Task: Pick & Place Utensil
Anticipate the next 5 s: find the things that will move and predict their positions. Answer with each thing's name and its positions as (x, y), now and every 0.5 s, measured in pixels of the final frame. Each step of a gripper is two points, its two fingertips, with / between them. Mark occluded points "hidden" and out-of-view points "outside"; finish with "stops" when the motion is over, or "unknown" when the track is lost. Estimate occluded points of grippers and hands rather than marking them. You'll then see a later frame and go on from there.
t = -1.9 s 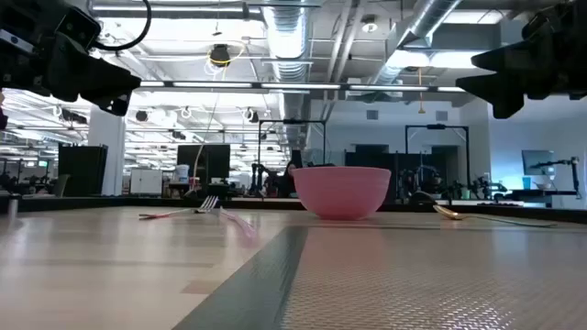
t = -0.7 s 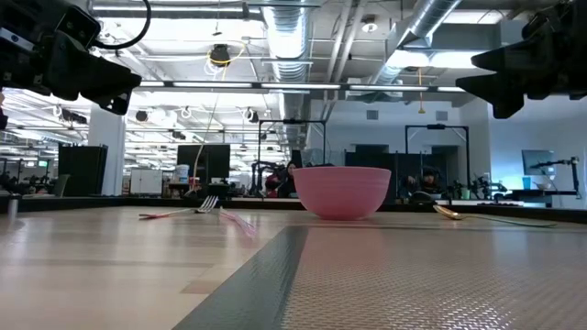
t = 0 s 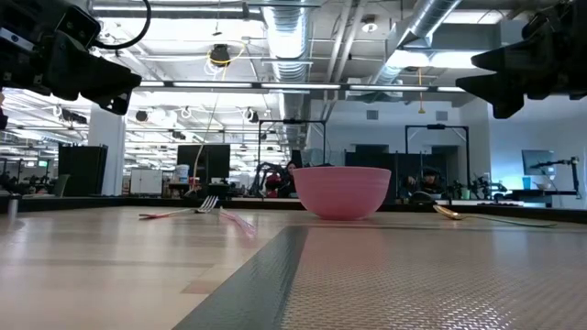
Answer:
robot's left gripper: (142, 81)/(133, 75) (142, 81)/(133, 75) (142, 78)/(133, 72) (143, 75)/(134, 68) (158, 66)/(152, 60) (173, 54)/(168, 47) (205, 61)/(202, 55) (214, 60)/(211, 54) stops
robot's right gripper: (471, 64)/(457, 83) (471, 64)/(457, 83) (471, 64)/(457, 83) (471, 67)/(457, 81) (460, 45)/(455, 69) (453, 50)/(456, 71) (452, 26)/(447, 50) (398, 33)/(392, 52) (346, 97)/(347, 106) (331, 145)/(333, 148) (335, 183)/(338, 183)

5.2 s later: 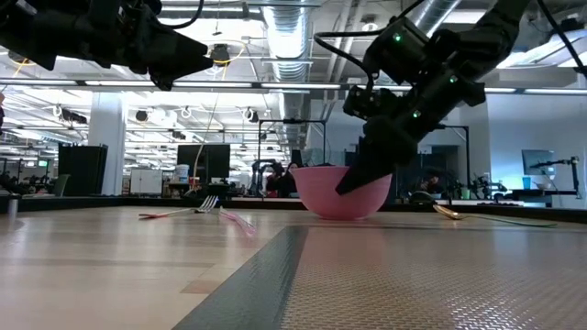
pink bowl: (340, 192) (357, 192) (354, 187) (341, 163) (337, 142) (388, 129) (470, 116) (513, 126) (547, 142) (555, 168) (554, 174)
robot's right gripper: (337, 192)/(340, 190) (338, 191)/(339, 191) (335, 185)/(335, 185) (323, 152)/(323, 152) (325, 132)/(324, 133) (371, 109)/(370, 110) (492, 76)/(491, 77) outside outside outside outside

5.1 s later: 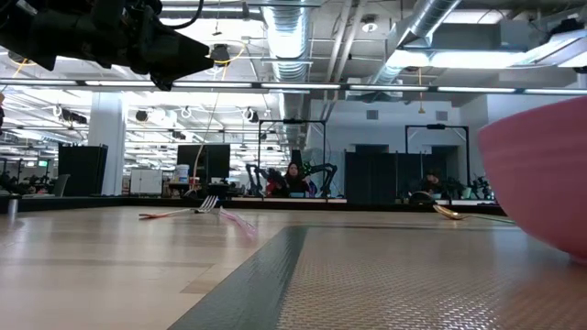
robot's right gripper: outside outside outside outside outside outside outside outside (521, 33)/(507, 48) (484, 74)/(474, 85) (459, 122)/(455, 128)

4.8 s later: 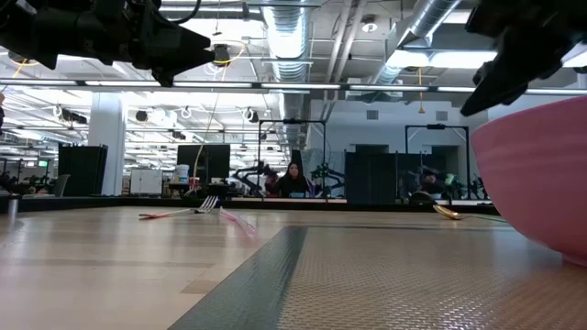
fork with orange handle: (183, 211) (183, 211) (183, 211) (183, 211) (183, 211) (184, 211) (187, 204) (189, 176) (213, 119) (269, 61) (327, 20)
robot's left gripper: (217, 56)/(213, 44) (221, 79)/(221, 67) (214, 132)/(222, 130) (200, 177)/(210, 178) (187, 202)/(197, 206) (186, 215)/(191, 217) (194, 205)/(195, 206) (206, 177)/(206, 177) (250, 105)/(250, 105) (296, 52)/(296, 52) outside
robot's right gripper: (468, 105)/(462, 113) (446, 143)/(448, 146) (438, 152)/(441, 155) stops

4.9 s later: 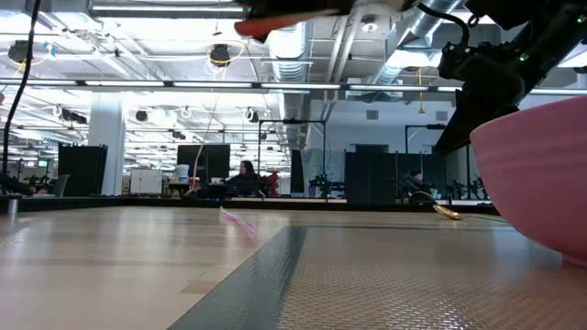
fork with orange handle: (315, 15) (378, 39) (441, 64) (449, 117) (454, 100) (456, 105) (455, 95) (454, 94) (454, 97) (457, 93) (467, 96)
robot's left gripper: (352, 3)/(352, 2) outside (509, 2)/outside (488, 107)/(489, 106) (502, 89)/(504, 87) (495, 96)/(498, 93) (502, 82)/(505, 77) (503, 85)/(506, 80) (500, 90)/(503, 85) (504, 86)/(507, 82) (526, 92)/(529, 88)
robot's right gripper: (436, 150)/(439, 153) (436, 149)/(438, 152) (430, 144)/(433, 148) (437, 140)/(437, 147) (573, 26)/(538, 54) outside outside outside outside outside outside

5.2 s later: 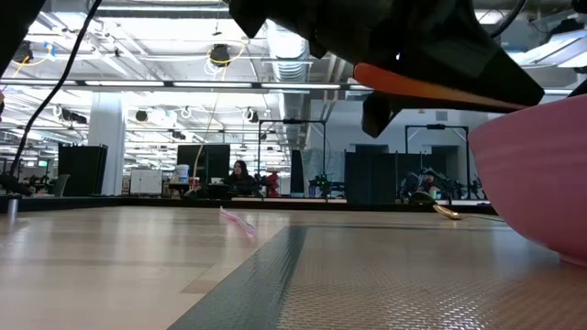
pink bowl: (550, 175) (550, 175) (548, 175) (548, 175) (550, 168) (551, 157) (545, 163) (538, 169) (534, 172) stops
fork with orange handle: (472, 100) (475, 105) (463, 119) (458, 121) (469, 109) (482, 99) (466, 105) (449, 112) (438, 115) stops
robot's left gripper: (534, 82)/(538, 78) (536, 89)/(539, 85) (531, 100)/(534, 97) (524, 111)/(527, 108) (530, 106)/(537, 98) (551, 77)/(561, 65) (545, 32)/(560, 12) outside outside outside (241, 41)/(239, 34)
robot's right gripper: outside outside outside outside outside outside outside outside (472, 47)/(471, 49) (460, 137)/(461, 140) (474, 172)/(481, 170)

